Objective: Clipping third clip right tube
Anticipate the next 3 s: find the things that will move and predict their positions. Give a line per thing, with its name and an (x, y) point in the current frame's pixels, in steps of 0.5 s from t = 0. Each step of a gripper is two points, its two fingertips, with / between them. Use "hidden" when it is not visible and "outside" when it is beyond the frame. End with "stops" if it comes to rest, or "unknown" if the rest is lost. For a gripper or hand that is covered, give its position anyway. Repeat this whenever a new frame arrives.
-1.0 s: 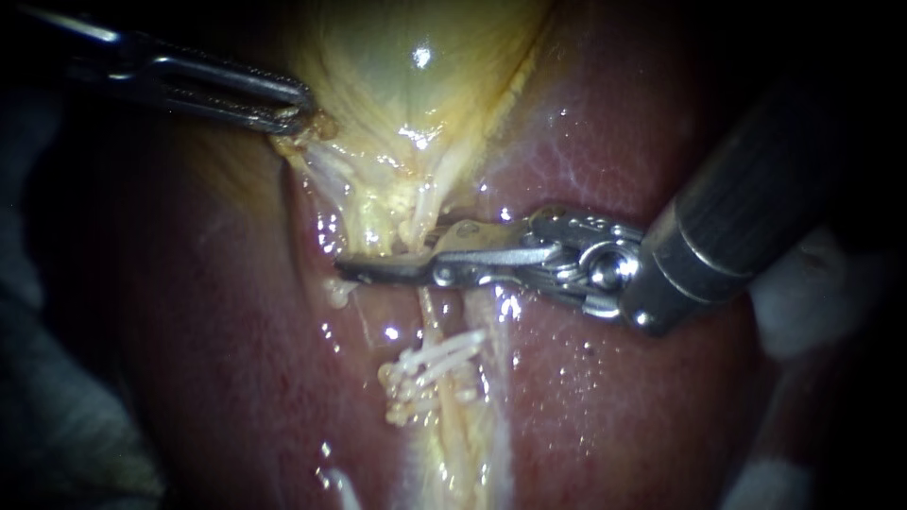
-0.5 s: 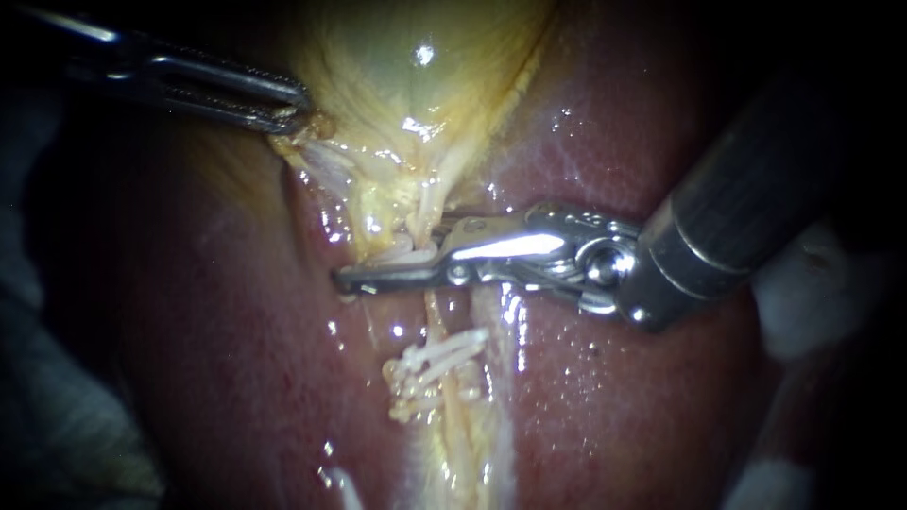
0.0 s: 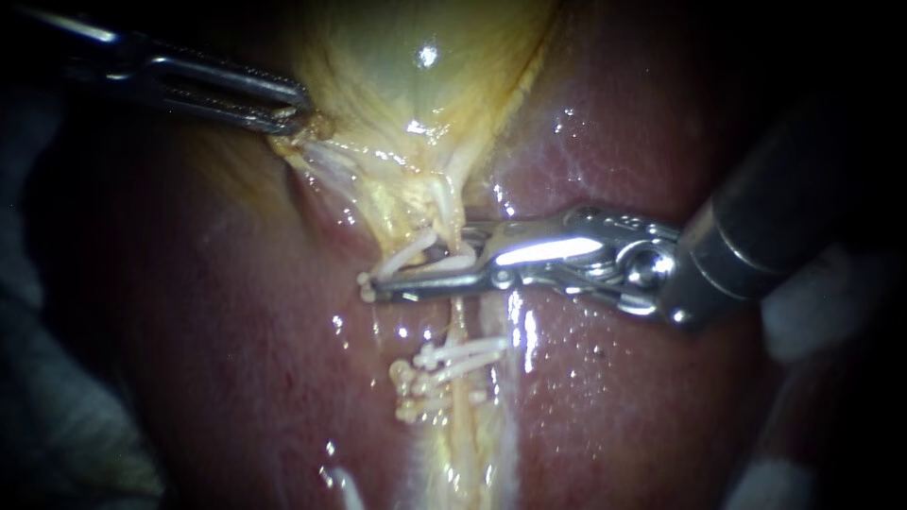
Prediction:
white surgical clip: (428, 264) (446, 289) (441, 275) (435, 262) (429, 260) (421, 268) (418, 271)
right gripper: (370, 292)/(397, 241) (394, 323)/(410, 275) (390, 308)/(397, 265) (386, 292)/(385, 256) (379, 288)/(375, 260) (369, 289)/(367, 274) (366, 288)/(364, 276)

